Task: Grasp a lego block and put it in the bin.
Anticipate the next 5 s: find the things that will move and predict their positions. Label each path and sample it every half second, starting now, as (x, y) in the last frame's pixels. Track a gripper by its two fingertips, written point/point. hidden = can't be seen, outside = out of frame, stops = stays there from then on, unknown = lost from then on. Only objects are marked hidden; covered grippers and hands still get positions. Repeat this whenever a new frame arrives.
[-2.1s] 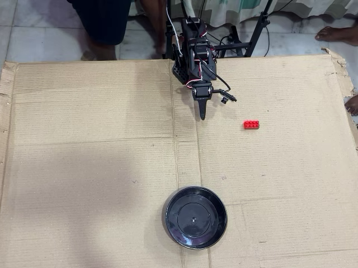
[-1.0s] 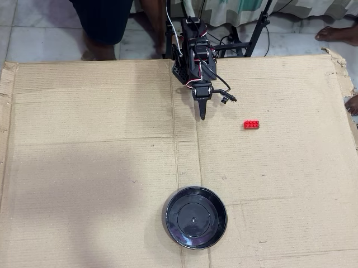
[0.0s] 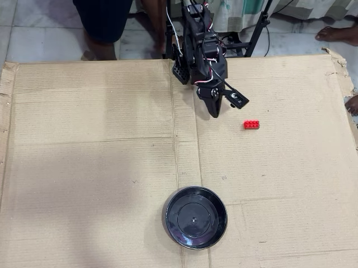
gripper: (217, 118)/(217, 118) (231, 121)/(231, 121) (238, 119)/(238, 119) (253, 124)/(253, 124) (253, 126)/(253, 126) (241, 108)/(241, 108) (241, 109)/(244, 119) (245, 107)/(252, 122) (239, 109)/(245, 124) (244, 106)/(252, 120) (253, 119)/(262, 132)

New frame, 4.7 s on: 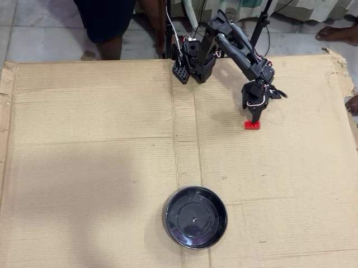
red lego block: (252, 125) (255, 131) (257, 137) (258, 138) (258, 138) (258, 138) (261, 147) (253, 169) (231, 186) (207, 201) (182, 216)
gripper: (245, 111)/(254, 125) (252, 122)/(261, 136) (259, 126)/(267, 139) (257, 127)/(265, 141) (261, 136)/(269, 149) (259, 137)/(263, 144) (264, 144)/(266, 149) (258, 169)/(259, 173) (231, 194)/(230, 196) (208, 210)/(206, 211) (204, 209)/(195, 214)

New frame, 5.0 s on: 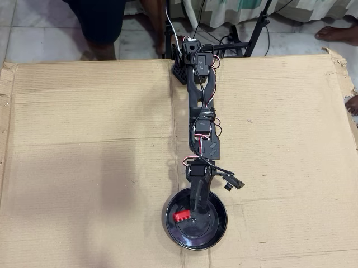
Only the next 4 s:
red lego block: (182, 216) (187, 213) stops
gripper: (204, 209)/(195, 214) (203, 187)/(194, 194) (205, 160)/(196, 166) (202, 143)/(194, 149) (201, 130)/(193, 132) (201, 127)/(193, 127) (199, 124)/(199, 124) (198, 121)/(198, 121) (197, 121)/(197, 121)

